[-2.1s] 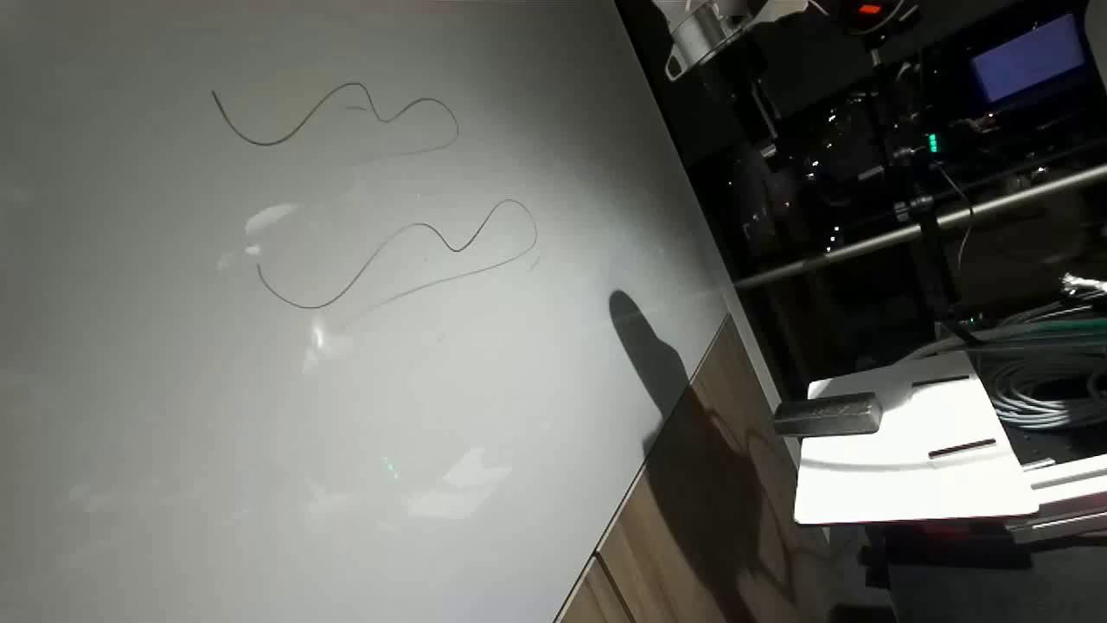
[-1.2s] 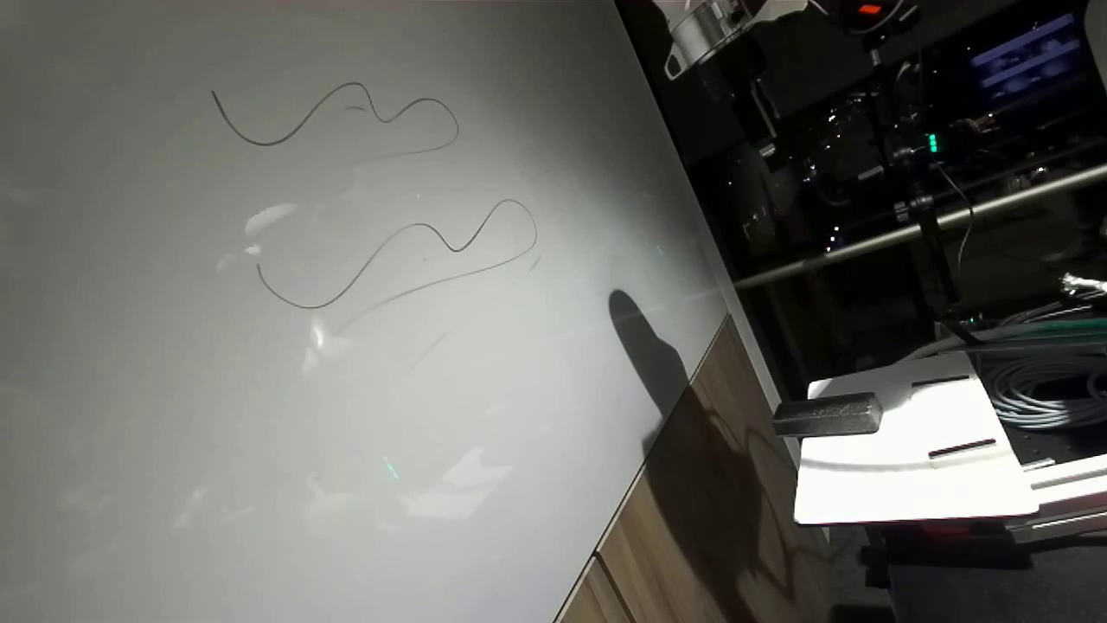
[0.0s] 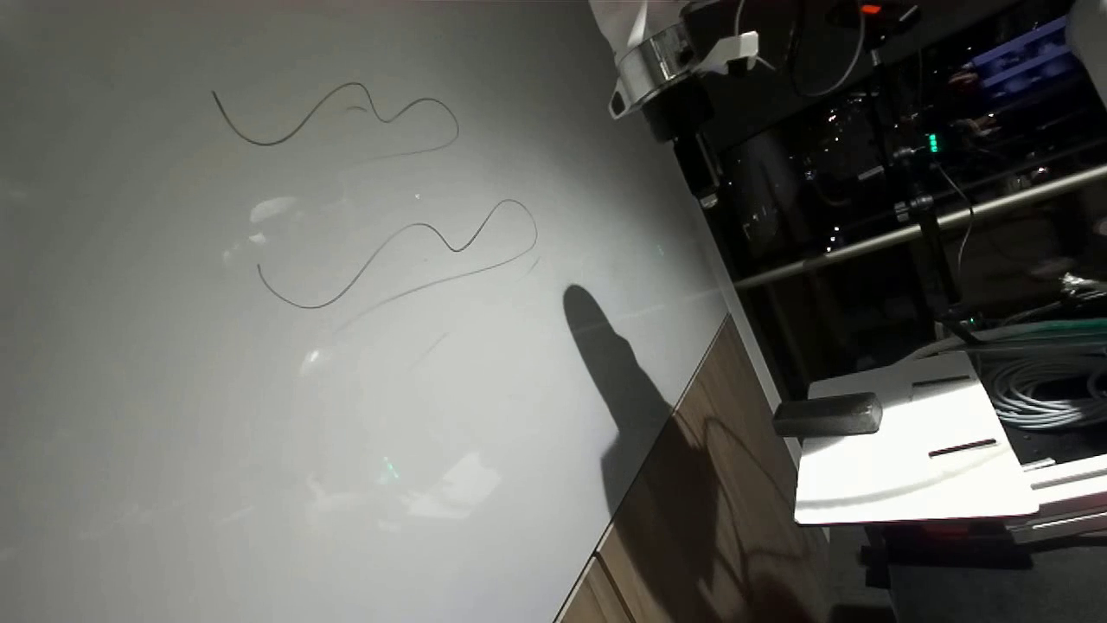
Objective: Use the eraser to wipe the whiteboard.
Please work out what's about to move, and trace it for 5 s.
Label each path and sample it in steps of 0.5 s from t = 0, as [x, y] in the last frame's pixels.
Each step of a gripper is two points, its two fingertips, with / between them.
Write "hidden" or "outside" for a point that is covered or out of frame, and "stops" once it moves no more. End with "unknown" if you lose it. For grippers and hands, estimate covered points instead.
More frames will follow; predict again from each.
gripper: [723, 209]/[722, 222] [680, 241]/[677, 266] [758, 279]/[758, 310] [762, 289]/[760, 318] [759, 307]/[750, 341] [792, 344]/[781, 384] [824, 372]/[824, 405] [831, 374]/[841, 415] [825, 380]/[832, 423] [827, 388]/[826, 427] [818, 387]/[819, 427]

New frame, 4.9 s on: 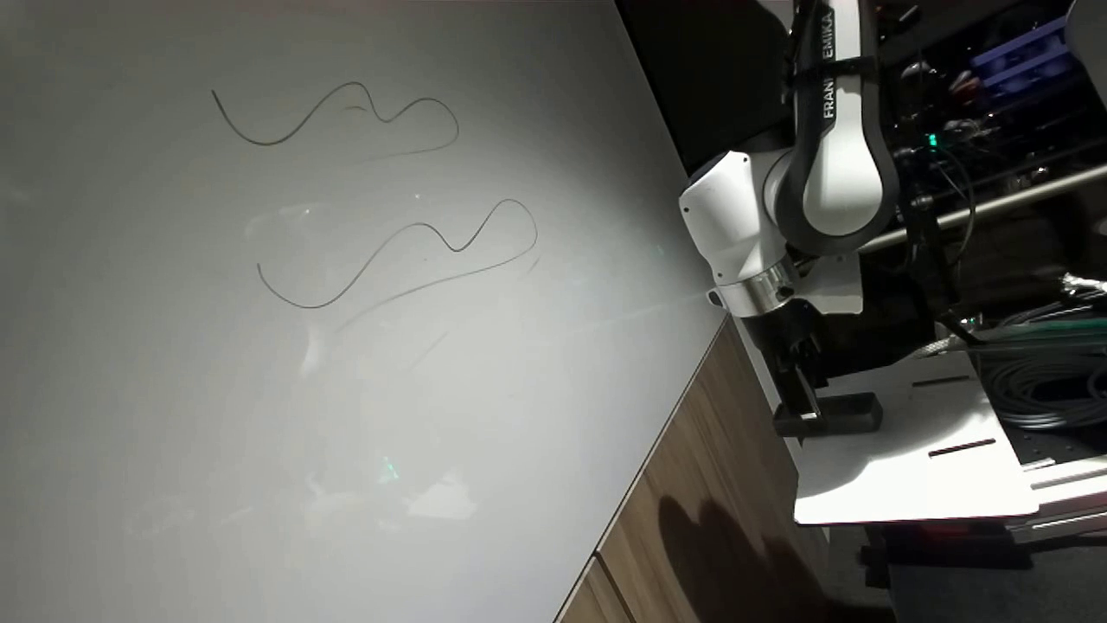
black whiteboard eraser: [827, 415] [827, 415] [827, 416] [824, 418] [809, 426] [657, 396] [548, 320] [442, 241] [336, 161] [299, 162] [237, 166]
gripper: [819, 388]/[820, 428] [826, 385]/[829, 426] [836, 389]/[839, 430] [839, 402]/[841, 427] [821, 409]/[827, 435] [680, 384]/[684, 413] [518, 312]/[509, 339] [424, 223]/[404, 247] [369, 171]/[344, 193] [342, 171]/[314, 197] [286, 171]/[253, 202]

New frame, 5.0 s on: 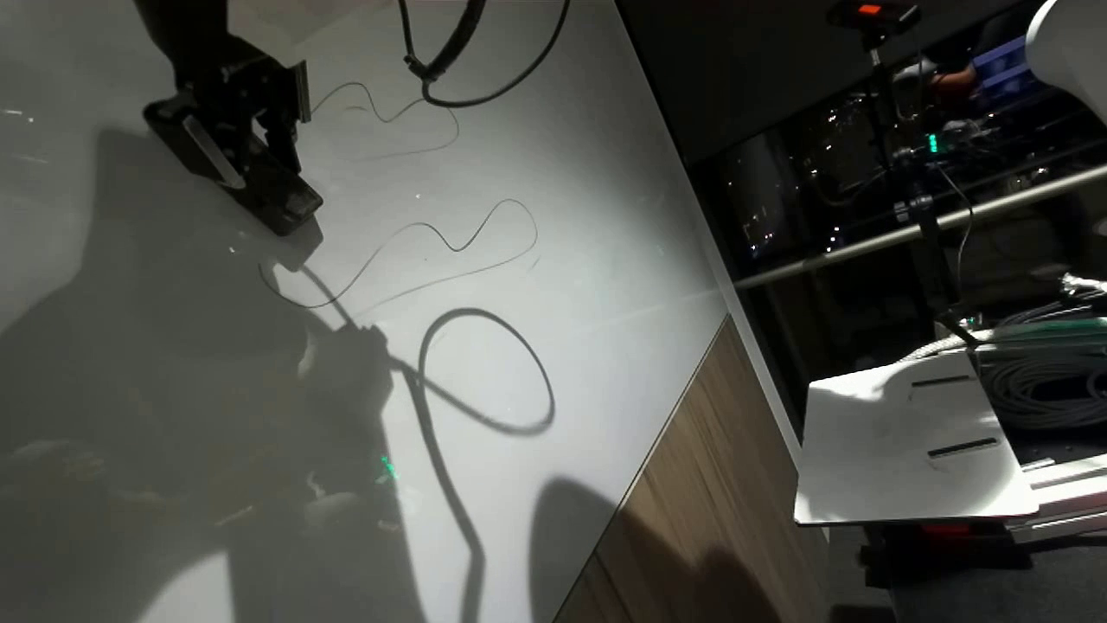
black whiteboard eraser: [237, 166] [294, 178] [424, 178] [501, 165] [498, 150] [452, 93] [427, 97] [383, 130] [299, 137] [216, 137] [237, 249]
gripper: [286, 171]/[253, 202] [335, 186]/[309, 215] [449, 182]/[433, 207] [525, 170]/[512, 190] [525, 170]/[511, 189] [470, 92]/[454, 109] [455, 106]/[438, 124] [412, 140]/[394, 160] [329, 149]/[306, 173] [269, 153]/[239, 179] [304, 286]/[275, 320]

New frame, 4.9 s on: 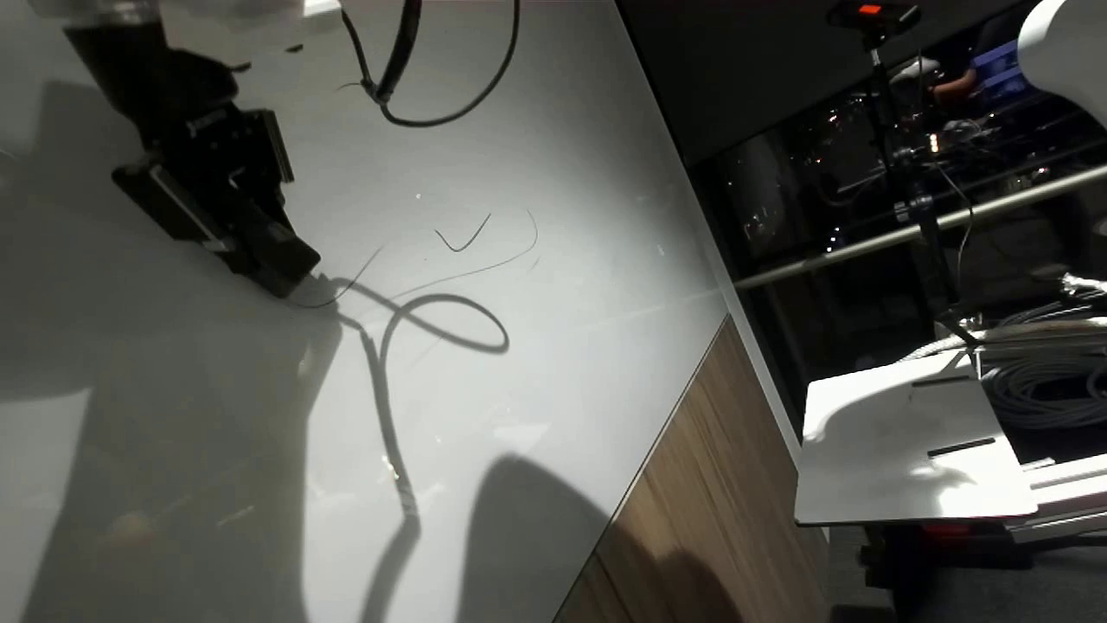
black whiteboard eraser: [221, 227] [281, 309] [346, 306] [425, 263] [488, 235] [505, 234] [560, 197] [583, 200] [552, 244] [571, 207] [555, 222]
gripper: [284, 242]/[254, 273] [337, 326]/[313, 363] [381, 303]/[364, 336] [449, 265]/[435, 292] [509, 238]/[497, 262] [521, 239]/[508, 263] [575, 199]/[562, 218] [607, 193]/[595, 207] [570, 254]/[557, 268] [583, 215]/[572, 228] [568, 231]/[558, 244]

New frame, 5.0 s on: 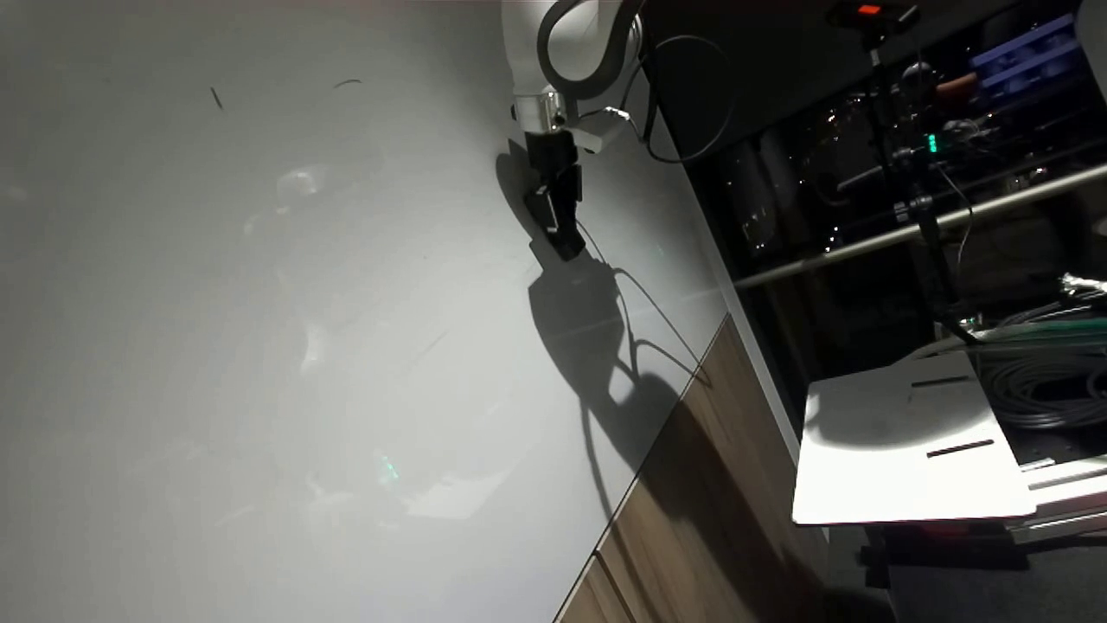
black whiteboard eraser: [555, 222] [546, 231] [483, 265] [401, 342] [396, 356] [424, 342] [500, 280] [545, 220] [557, 209] [555, 243] [543, 258]
gripper: [568, 231]/[558, 244] [561, 238]/[552, 253] [506, 269]/[495, 287] [432, 341]/[416, 369] [404, 380]/[387, 414] [451, 338]/[441, 368] [520, 280]/[512, 303] [565, 218]/[556, 237] [571, 213]/[561, 231] [570, 246]/[558, 265] [558, 262]/[547, 282]

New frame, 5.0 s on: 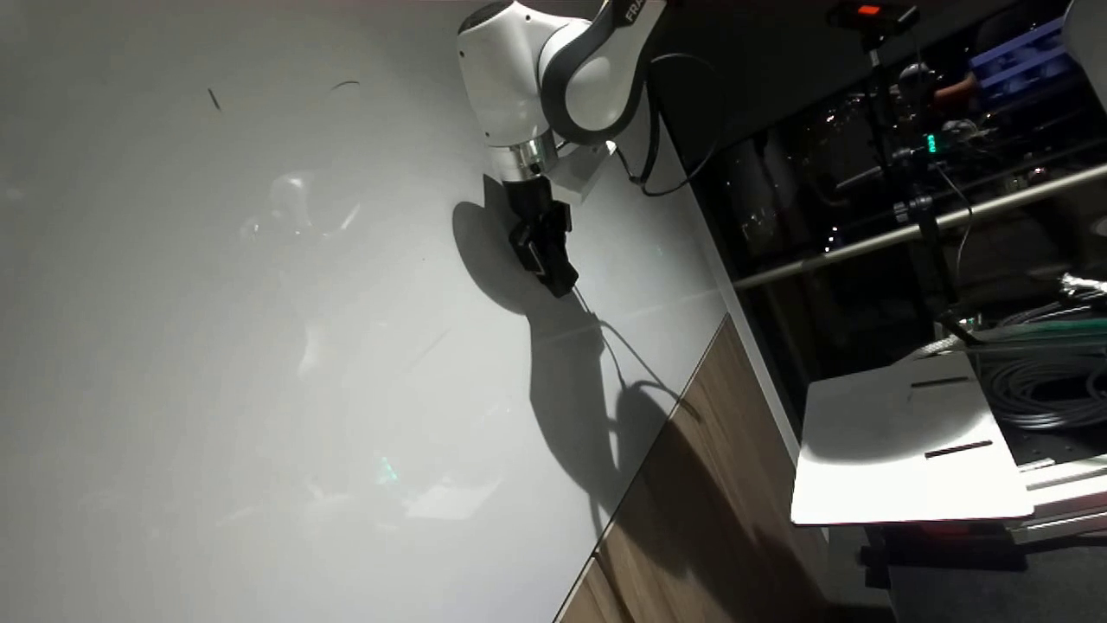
black whiteboard eraser: [543, 258] [490, 311] [430, 376] [422, 480] [521, 493] [659, 407] [768, 375] [797, 389] [808, 399] [820, 402] [830, 400]
gripper: [558, 262]/[547, 282] [511, 312]/[499, 337] [453, 365]/[437, 397] [436, 457]/[421, 501] [545, 478]/[540, 522] [676, 389]/[677, 423] [788, 365]/[793, 392] [810, 380]/[816, 407] [826, 397]/[832, 424] [834, 397]/[838, 423] [847, 394]/[853, 420]

